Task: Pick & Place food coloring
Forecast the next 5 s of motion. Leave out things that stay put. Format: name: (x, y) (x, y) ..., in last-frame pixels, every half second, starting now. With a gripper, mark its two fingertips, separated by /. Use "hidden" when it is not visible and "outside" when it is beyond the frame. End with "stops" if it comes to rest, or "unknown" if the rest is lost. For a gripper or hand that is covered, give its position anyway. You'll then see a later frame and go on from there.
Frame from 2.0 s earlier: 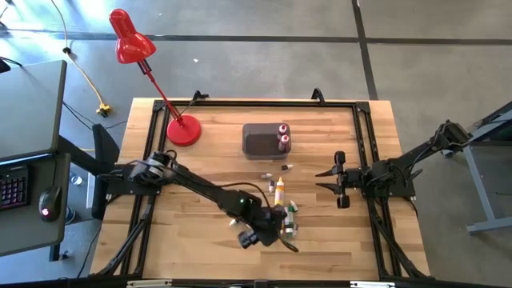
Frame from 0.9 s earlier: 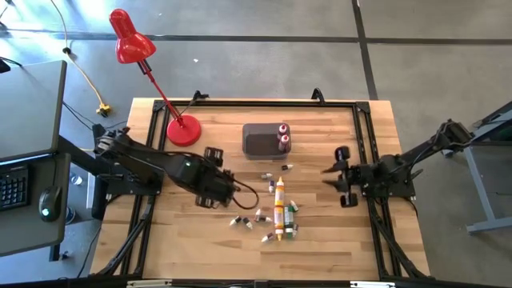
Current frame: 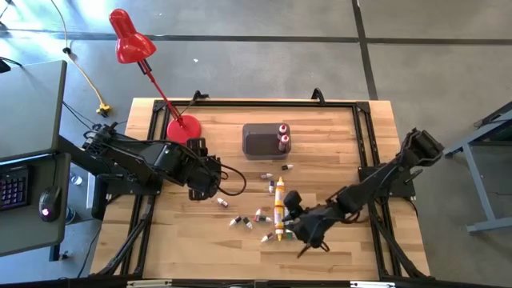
large green food coloring bottle: (289, 222) (289, 222) hidden (289, 222) (290, 218) (290, 216) hidden hidden hidden (274, 182) (275, 156)
small purple food coloring bottle: hidden (294, 230) hidden hidden hidden hidden hidden hidden (306, 219) stops
robot's left gripper: (209, 159)/(210, 175) (209, 160)/(210, 176) (209, 161)/(209, 178) (230, 175)/(228, 192) (229, 177)/(226, 193) (228, 177)/(225, 193) (228, 177)/(225, 194) (228, 177)/(225, 194) (229, 177)/(227, 193) (232, 154)/(237, 170) (229, 162)/(235, 177)
robot's right gripper: (286, 227)/(282, 221) (290, 241)/(285, 235) (291, 238)/(284, 230) (294, 237)/(285, 232) (297, 228)/(289, 223) (292, 222)/(284, 218) (288, 217)/(281, 213) (288, 215)/(281, 212) (283, 214)/(277, 211) (272, 187)/(269, 181) (267, 158)/(266, 151)

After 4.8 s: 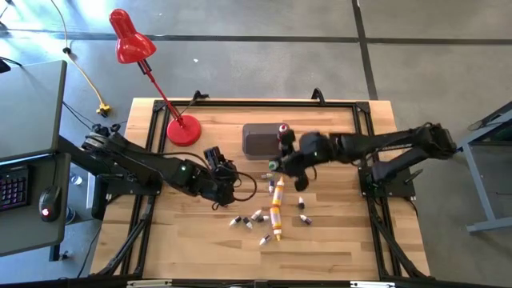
large green food coloring bottle: (274, 166) (275, 141) (294, 146) (283, 146) (280, 144) (281, 148) (282, 149) (282, 151) stops
robot's left gripper: (233, 162)/(237, 177) (227, 162)/(234, 176) (233, 161)/(240, 175) (237, 155)/(246, 169) (239, 158)/(247, 171) (252, 184)/(255, 199) (264, 162)/(272, 175) (275, 145)/(282, 158) (281, 145)/(287, 159) (282, 148)/(285, 155) (282, 149)/(285, 156)
robot's right gripper: (272, 167)/(270, 160) (274, 143)/(273, 135) (291, 147)/(291, 140) (281, 144)/(282, 137) (278, 145)/(279, 138) (279, 148)/(279, 141) (279, 149)/(279, 142) (280, 149)/(280, 142) (281, 153)/(280, 147) stops

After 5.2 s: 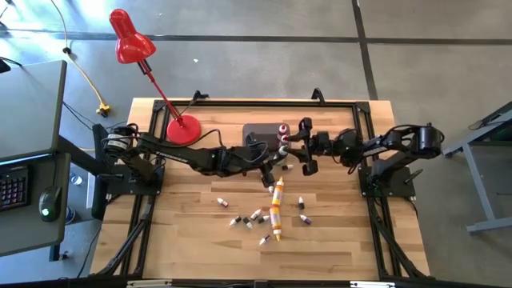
large green food coloring bottle: (281, 154) (278, 143) (274, 137) (270, 134) (270, 134) (271, 135) (270, 137) (270, 137) hidden (270, 137) (270, 137)
large pink-red food coloring bottle: (284, 143) (284, 143) (284, 143) (283, 143) (278, 145) (280, 143) (280, 143) hidden (274, 146) stops
robot's left gripper: (281, 150)/(284, 157) (277, 141)/(281, 147) (273, 130)/(278, 134) (269, 130)/(274, 133) (268, 130)/(273, 133) (270, 132)/(276, 135) (269, 127)/(279, 133) (267, 128)/(278, 134) (259, 116)/(268, 122) (250, 106)/(253, 108) (253, 133)/(254, 133)
robot's right gripper: (285, 149)/(284, 139) (303, 146)/(301, 136) (312, 154)/(310, 144) (316, 161)/(313, 152) (316, 162)/(314, 152) (316, 162)/(314, 152) (316, 163)/(314, 153) (317, 164)/(314, 155) (311, 163)/(309, 155) (295, 151)/(295, 151) (289, 148)/(289, 148)

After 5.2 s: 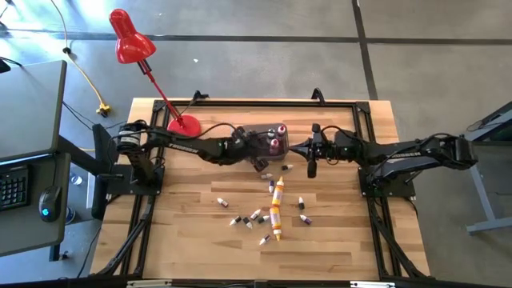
large pink-red food coloring bottle: (274, 146) (276, 146) (278, 146) (280, 146) (280, 146) (279, 146) (279, 146) (281, 147) (283, 148) stops
robot's left gripper: (263, 144)/(263, 144) (268, 143)/(268, 143) (272, 140)/(272, 140) (273, 137)/(273, 137) (276, 143)/(276, 143) (275, 135)/(275, 135) (275, 139)/(275, 139) (278, 146)/(278, 146) (278, 150)/(278, 150) (280, 150)/(280, 150) (281, 153)/(281, 153)

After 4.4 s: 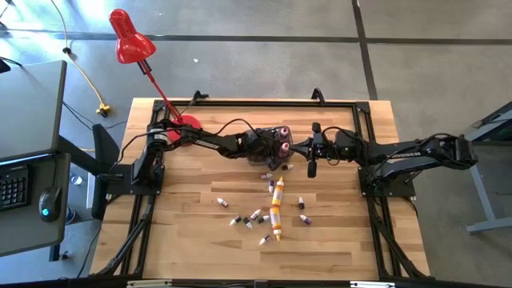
large yellow food coloring bottle: (276, 222) (276, 222) (276, 222) (276, 222) (276, 222) (276, 222) hidden hidden hidden hidden (285, 160)
large orange food coloring bottle: (278, 192) (278, 192) (278, 192) (278, 192) (278, 192) (278, 192) (278, 192) (282, 189) (282, 188) (280, 184) (279, 180)
robot's left gripper: (280, 149)/(280, 149) (281, 153)/(281, 153) (273, 146)/(273, 146) (252, 167)/(252, 167) (236, 175)/(236, 175) (236, 181)/(236, 181) (236, 183)/(236, 183) (236, 183)/(236, 183) (236, 183)/(236, 183) (238, 177)/(238, 177) (238, 174)/(238, 174)
robot's right gripper: (289, 147)/(289, 147) (289, 147)/(289, 147) (289, 146)/(289, 146) (295, 177)/(295, 177) (286, 215)/(285, 213) (288, 234)/(281, 229) (281, 231)/(274, 227) (282, 228)/(275, 226) (281, 223)/(276, 220) (270, 206)/(266, 202) (283, 155)/(284, 148)

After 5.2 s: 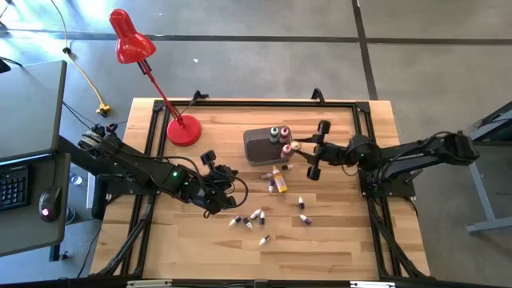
large yellow food coloring bottle: (294, 148) (286, 132) (284, 131) (286, 134) (286, 133) (285, 142) (284, 151) (284, 155) (284, 155) (282, 153) (278, 147)
robot's left gripper: (238, 172)/(238, 172) (240, 170)/(240, 170) (239, 165)/(239, 165) (248, 145)/(253, 154) (255, 142)/(260, 152) (259, 143)/(263, 154) (273, 150)/(277, 162) (285, 151)/(287, 163) (287, 152)/(288, 161) (286, 151)/(288, 160) (277, 141)/(281, 149)
robot's right gripper: (293, 147)/(294, 140) (284, 129)/(285, 123) (281, 128)/(282, 122) (283, 133)/(283, 126) (283, 129)/(284, 123) (275, 150)/(275, 143) (285, 155)/(283, 148) (285, 158)/(282, 151) (285, 157)/(283, 150) (285, 153)/(283, 143) (306, 137)/(306, 124)

